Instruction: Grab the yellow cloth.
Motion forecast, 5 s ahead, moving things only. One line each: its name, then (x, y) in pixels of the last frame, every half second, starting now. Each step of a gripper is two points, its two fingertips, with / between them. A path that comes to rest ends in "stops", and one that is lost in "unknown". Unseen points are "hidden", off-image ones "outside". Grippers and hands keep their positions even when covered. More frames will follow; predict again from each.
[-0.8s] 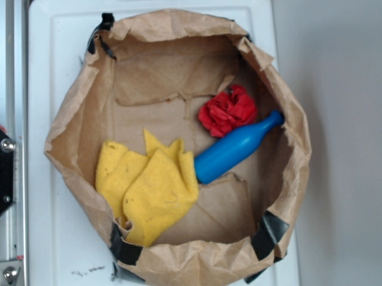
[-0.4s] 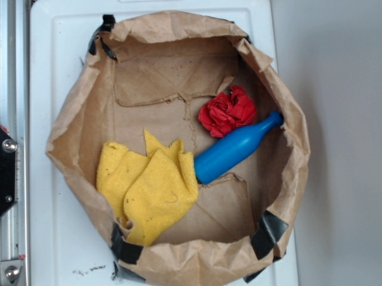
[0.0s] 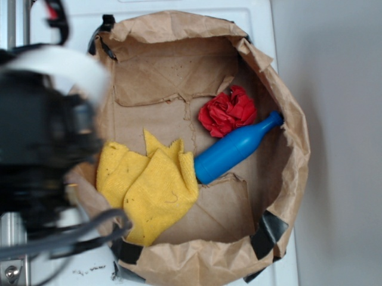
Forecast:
robot gripper: (45, 206)/(47, 113) (165, 206)/(166, 113) (189, 203)/(197, 117) (189, 201)/(201, 120) (156, 209)/(165, 133) (101, 223)/(95, 143) (116, 237)/(90, 158) (134, 233)/(94, 165) (157, 222)/(114, 164) (172, 216)/(130, 165) (146, 229)/(107, 175)

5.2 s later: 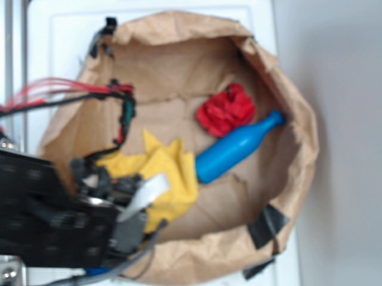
yellow cloth: (147, 189) (147, 189) (147, 189) (147, 189) (147, 189) (147, 189) (147, 189) (147, 189) (147, 189) (154, 190) (159, 191)
robot gripper: (133, 235)/(94, 180) (166, 214)/(145, 129) (208, 194)/(209, 104) (183, 199)/(180, 119) (164, 209)/(160, 138) (155, 212)/(151, 154) (154, 209)/(149, 165) (153, 201)/(150, 173) (153, 194)/(150, 181) (162, 196)/(159, 183) (167, 197)/(165, 184)

